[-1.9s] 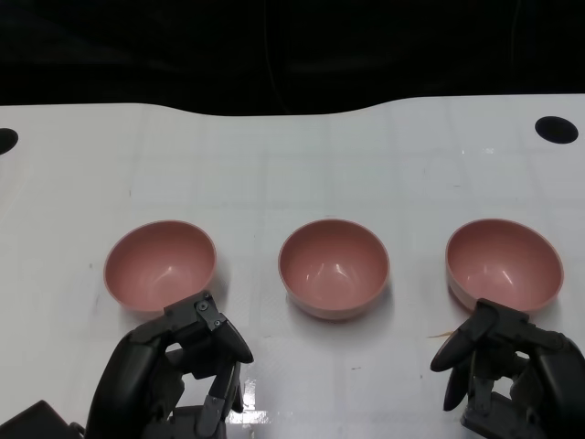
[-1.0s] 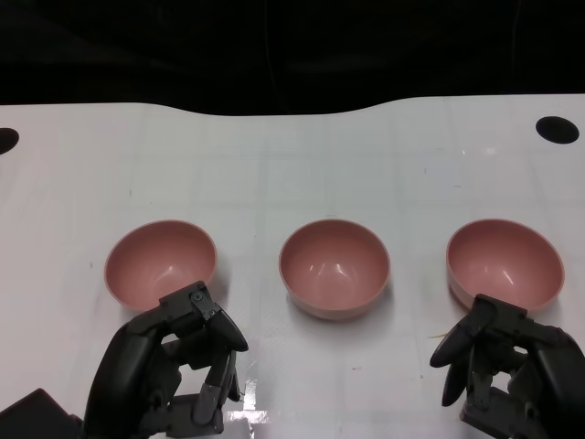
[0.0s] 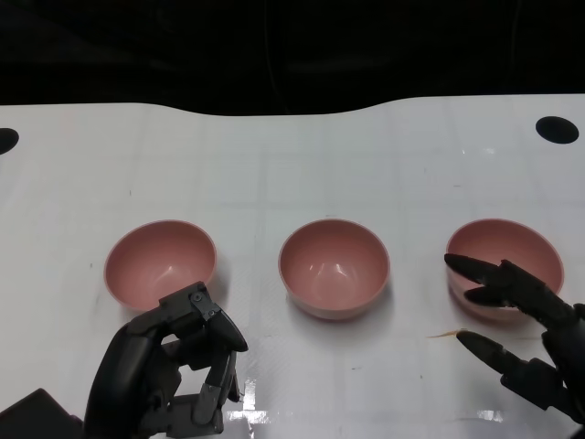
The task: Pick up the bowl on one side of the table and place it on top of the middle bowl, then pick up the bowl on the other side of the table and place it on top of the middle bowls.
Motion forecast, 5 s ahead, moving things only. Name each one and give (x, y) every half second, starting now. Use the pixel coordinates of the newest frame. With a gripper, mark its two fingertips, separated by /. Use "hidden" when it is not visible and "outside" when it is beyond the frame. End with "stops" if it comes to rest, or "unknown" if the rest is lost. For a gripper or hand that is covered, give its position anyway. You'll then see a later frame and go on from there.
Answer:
pink bowl: (504, 269) (504, 269) (504, 269) (500, 261) (484, 221) (454, 193) (366, 215) (322, 247) (336, 262) (333, 257) (331, 253)
left gripper: (238, 401)/(246, 349) (238, 401)/(245, 349) (237, 403)/(244, 351) (237, 404)/(244, 352) (237, 403)/(244, 352) (237, 403)/(244, 352) (237, 404)/(245, 354) (238, 407)/(249, 357) (241, 409)/(252, 360) stops
right gripper: (457, 335)/(444, 258) (471, 327)/(466, 224) (477, 333)/(469, 245) (478, 328)/(468, 256) (452, 280)/(450, 230) (418, 247)/(420, 215) (354, 274)/(347, 242) (323, 305)/(309, 276) (335, 317)/(322, 284) (341, 318)/(321, 259) (347, 319)/(320, 234)

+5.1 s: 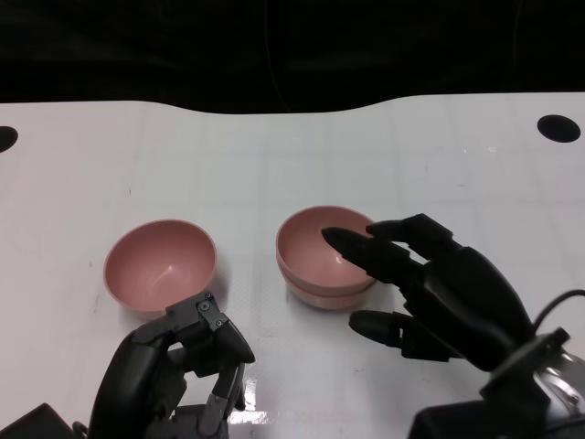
pink bowl: (161, 270) (161, 270) (161, 270) (161, 270) (161, 270) (161, 270) (161, 270) (165, 261) (215, 205) (259, 180) (294, 214)
left gripper: (242, 410)/(253, 361) (242, 404)/(252, 356) (246, 395)/(252, 350) (247, 374)/(250, 308) (229, 353)/(223, 232) (186, 328)/(199, 217) (170, 323)/(199, 254) (180, 305)/(194, 275) (229, 263)/(231, 226) (267, 242)/(268, 202) (282, 261)/(303, 227)
right gripper: (349, 320)/(322, 232) (382, 350)/(354, 282) (428, 367)/(394, 334) (460, 397)/(428, 368) (461, 396)/(442, 374) (457, 395)/(436, 373) (456, 403)/(434, 380) (454, 398)/(432, 376) (455, 398)/(433, 378) (454, 399)/(433, 380) (450, 401)/(428, 383)

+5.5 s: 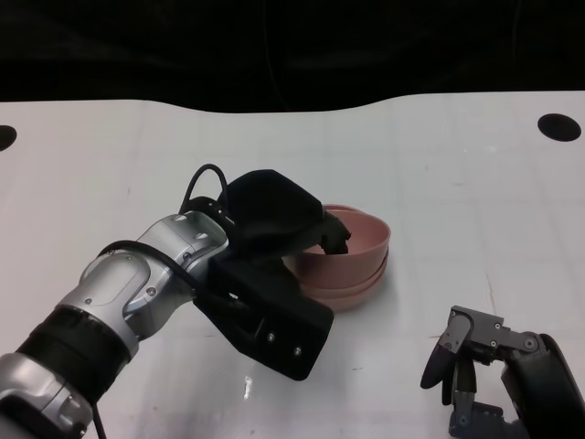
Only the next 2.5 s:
left gripper: (298, 283)/(341, 253) (290, 286)/(317, 232) (281, 289)/(293, 211) (256, 306)/(256, 257) (240, 370)/(248, 328) (229, 392)/(238, 355)
right gripper: (446, 404)/(422, 386) (445, 402)/(422, 383) (445, 400)/(421, 381) (447, 401)/(424, 382) (460, 410)/(437, 390) (462, 416)/(434, 392)

